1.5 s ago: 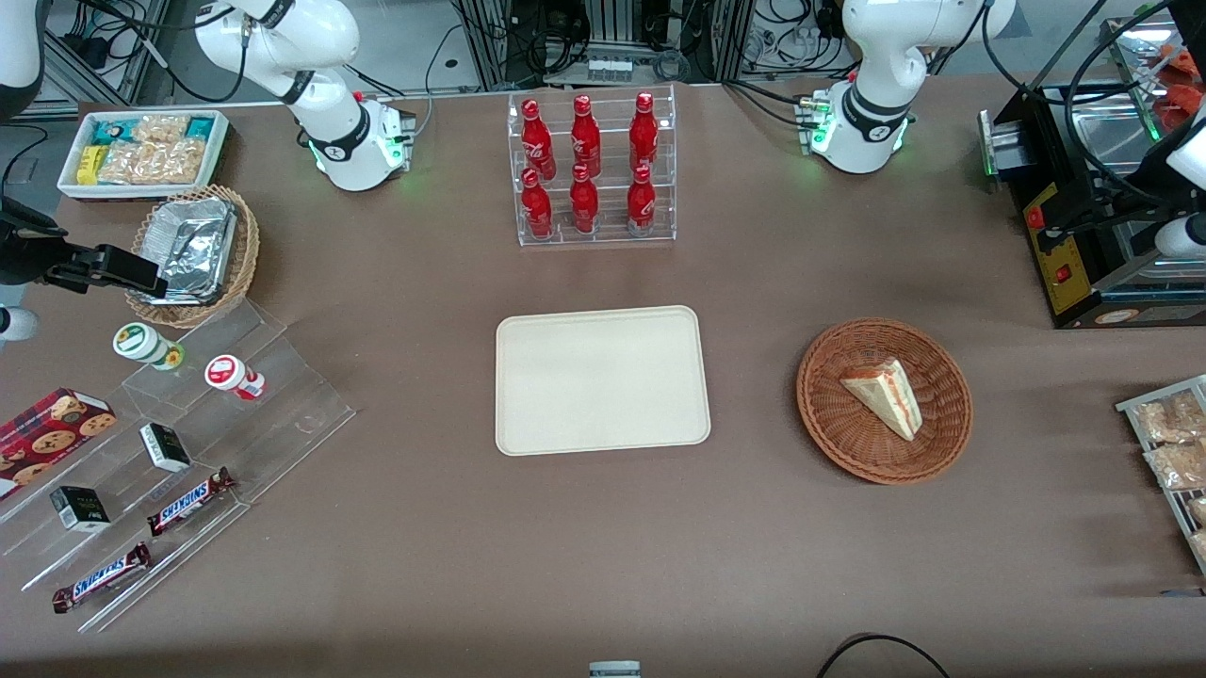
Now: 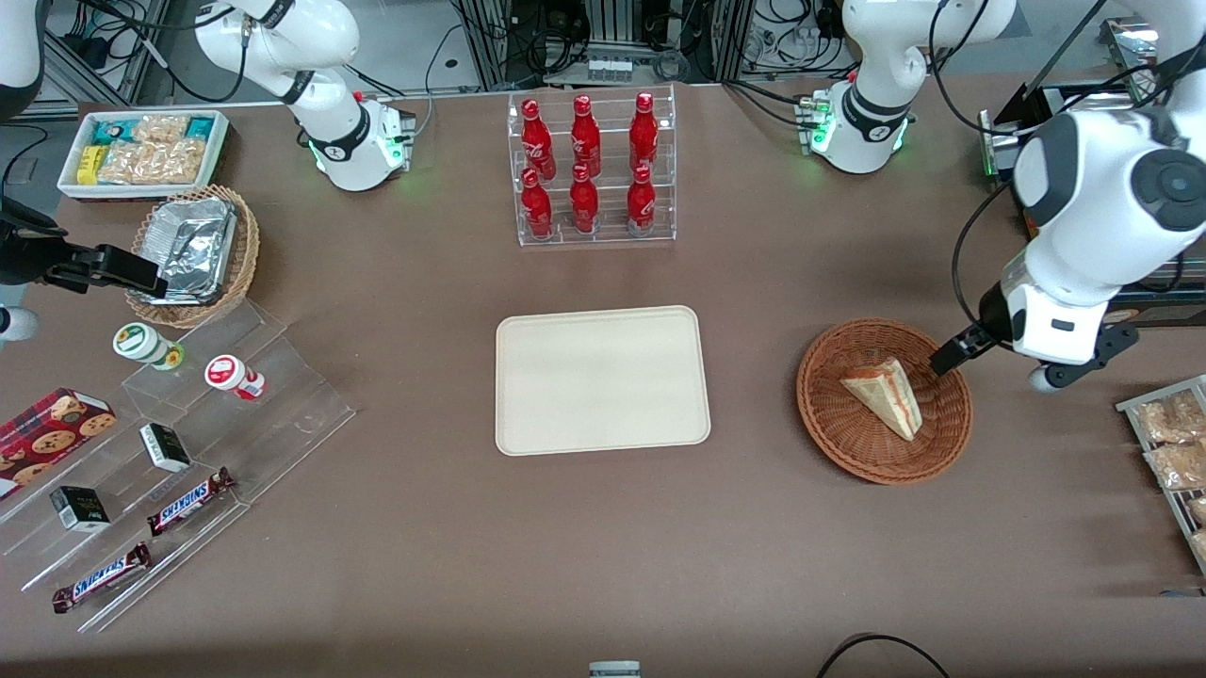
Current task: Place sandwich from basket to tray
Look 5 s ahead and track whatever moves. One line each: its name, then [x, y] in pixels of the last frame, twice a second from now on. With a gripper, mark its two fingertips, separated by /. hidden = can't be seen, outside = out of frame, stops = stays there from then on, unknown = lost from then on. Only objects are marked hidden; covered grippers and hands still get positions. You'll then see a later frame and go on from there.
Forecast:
wrapped triangular sandwich: [886, 395] [886, 395] [886, 395] [886, 395] [889, 393] [862, 382] [744, 363] [626, 358] [601, 367] [596, 372] [594, 375]
gripper: [938, 369]/[986, 339] [908, 390]/[944, 357] [883, 398]/[918, 365] [875, 401]/[909, 368] [877, 394]/[889, 382] [885, 362]/[892, 356] [732, 328]/[741, 326] [620, 324]/[629, 324] [597, 343]/[606, 343] [589, 357]/[597, 357] [576, 364]/[611, 363]

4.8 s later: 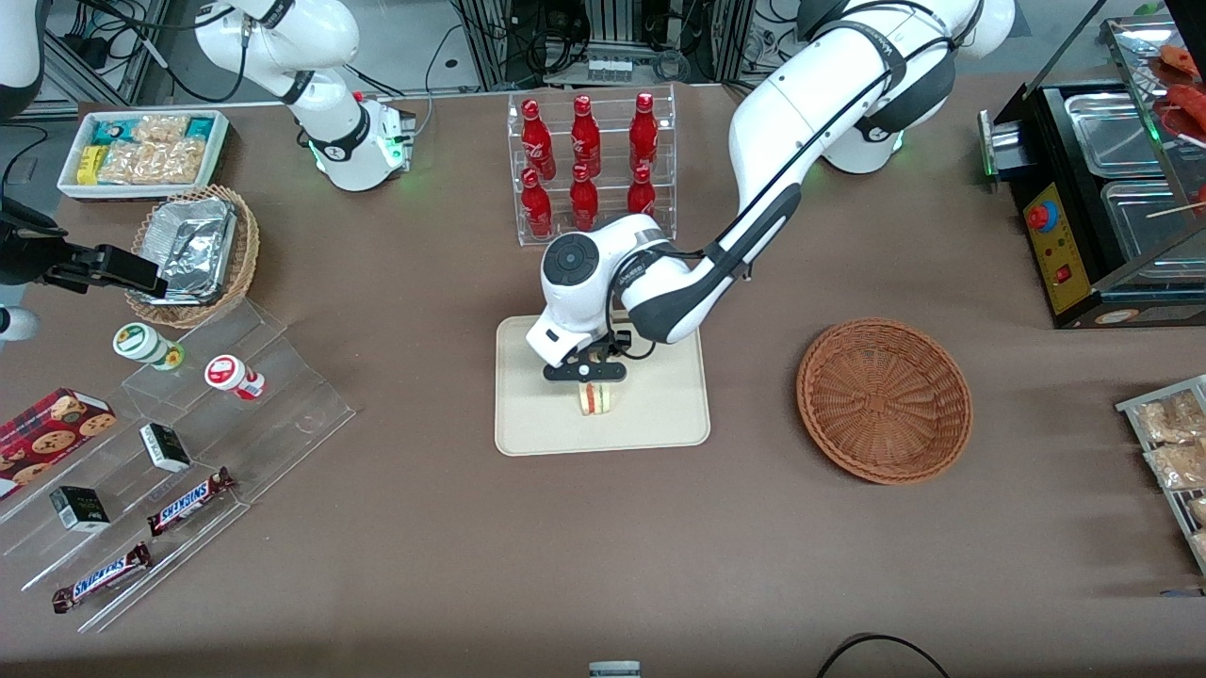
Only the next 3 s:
gripper: [583, 360]/[603, 359] [577, 362]/[631, 356] [651, 340]/[712, 324] [771, 298]/[839, 284] [835, 298]/[906, 284] [921, 295]/[997, 284] [984, 274]/[1063, 263]

